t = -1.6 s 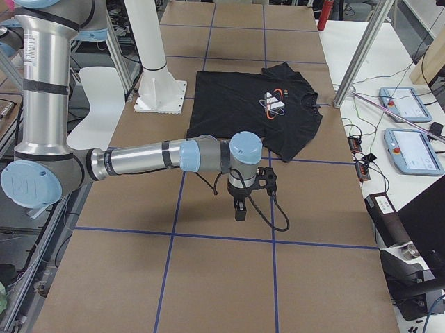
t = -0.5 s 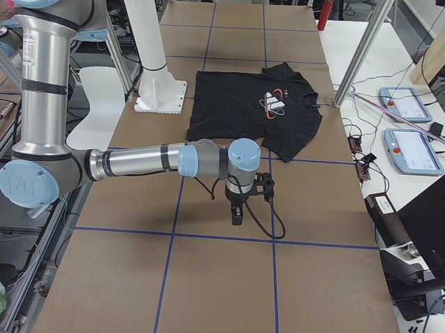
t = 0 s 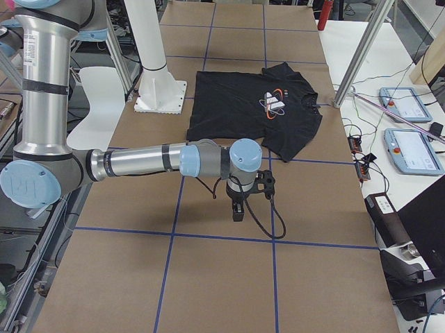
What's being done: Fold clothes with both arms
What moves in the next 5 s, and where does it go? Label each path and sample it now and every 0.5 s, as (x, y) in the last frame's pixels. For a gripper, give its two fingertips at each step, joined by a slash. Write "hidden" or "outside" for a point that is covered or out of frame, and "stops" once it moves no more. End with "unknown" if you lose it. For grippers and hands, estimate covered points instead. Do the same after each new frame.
robot's right gripper: (234, 193)/(236, 216) (234, 189)/(235, 212) (233, 190)/(234, 213) (261, 185)/(261, 206) (285, 163)/(281, 181) (294, 149)/(291, 165) (291, 150)/(288, 164) (290, 153)/(288, 165) (288, 156)/(286, 166) (287, 159)/(287, 160) (288, 137)/(288, 137)

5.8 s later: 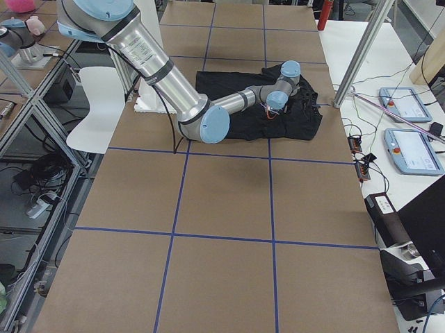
robot's left gripper: outside outside (263, 1)/(259, 5) (277, 27)/(274, 31) (283, 48)/(279, 52) (283, 56)/(280, 59) (283, 60)/(281, 62) (284, 61)/(282, 63) (284, 62)/(282, 64) (283, 63)/(283, 63) (285, 60)/(285, 60)
robot's right gripper: (288, 112)/(288, 112) (286, 112)/(286, 112) (286, 101)/(282, 110) (274, 103)/(268, 117) (263, 109)/(257, 125) (260, 114)/(255, 129) stops

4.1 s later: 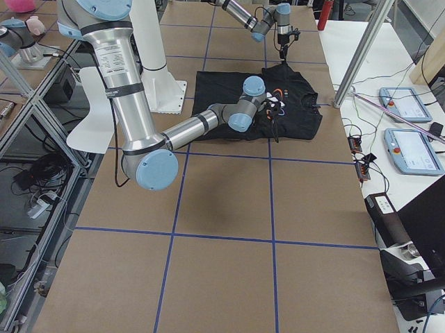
robot's left gripper: (283, 62)/(282, 64) (284, 63)/(284, 63) (284, 59)/(284, 59) (281, 69)/(281, 69) (285, 76)/(285, 76) (286, 75)/(286, 76) (275, 63)/(275, 63) (260, 49)/(259, 48) (258, 48)/(257, 47) (258, 47)/(257, 46) (256, 45)/(255, 44)
robot's right gripper: (261, 114)/(255, 130) (261, 113)/(255, 129) (261, 113)/(255, 129) (261, 115)/(255, 131) (260, 118)/(255, 134) (261, 118)/(255, 134) (253, 116)/(244, 130) (231, 119)/(220, 131) (207, 124)/(194, 133) (197, 131)/(186, 138) (191, 134)/(181, 140)

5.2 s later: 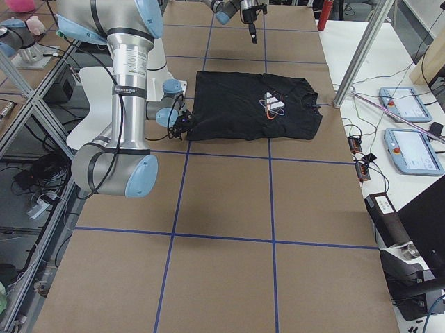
robot's left gripper: (255, 44)/(254, 43) (254, 44)/(253, 43) (246, 47)/(249, 45) (218, 55)/(223, 56) (197, 63)/(202, 67) (195, 66)/(199, 70) (195, 67)/(198, 71) (196, 70)/(199, 73) (197, 71)/(201, 73) stops

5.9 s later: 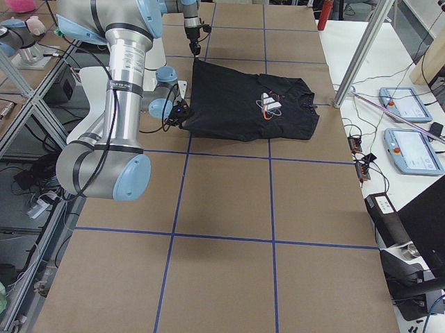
black printed T-shirt: (249, 104) (253, 105) (256, 105) (264, 105) (272, 105) (276, 105) (279, 104) stops
robot's left gripper: (197, 62)/(197, 62) (203, 52)/(203, 52) (233, 50)/(233, 50) (259, 51)/(259, 51) (276, 55)/(276, 55) (289, 59)/(289, 59) (292, 62)/(292, 62) (292, 62)/(292, 62) (292, 63)/(294, 63) (293, 59)/(298, 59) (293, 54)/(301, 54)
robot's right gripper: (181, 128)/(181, 128) (181, 119)/(181, 119) (217, 107)/(217, 107) (253, 110)/(253, 110) (279, 116)/(279, 116) (294, 125)/(294, 125) (299, 128)/(299, 128) (301, 132)/(301, 132) (305, 128)/(305, 128) (306, 125)/(306, 126) (307, 118)/(296, 125)

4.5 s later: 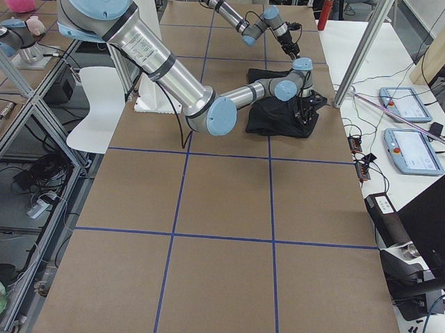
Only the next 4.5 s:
robot's right gripper: (306, 125)/(306, 125) (307, 117)/(295, 125) (281, 123)/(269, 131) (259, 126)/(247, 133) (254, 125)/(242, 132) (251, 127)/(242, 132) (246, 128)/(246, 128) (237, 127)/(237, 127) (249, 123)/(244, 126) (259, 124)/(245, 133)

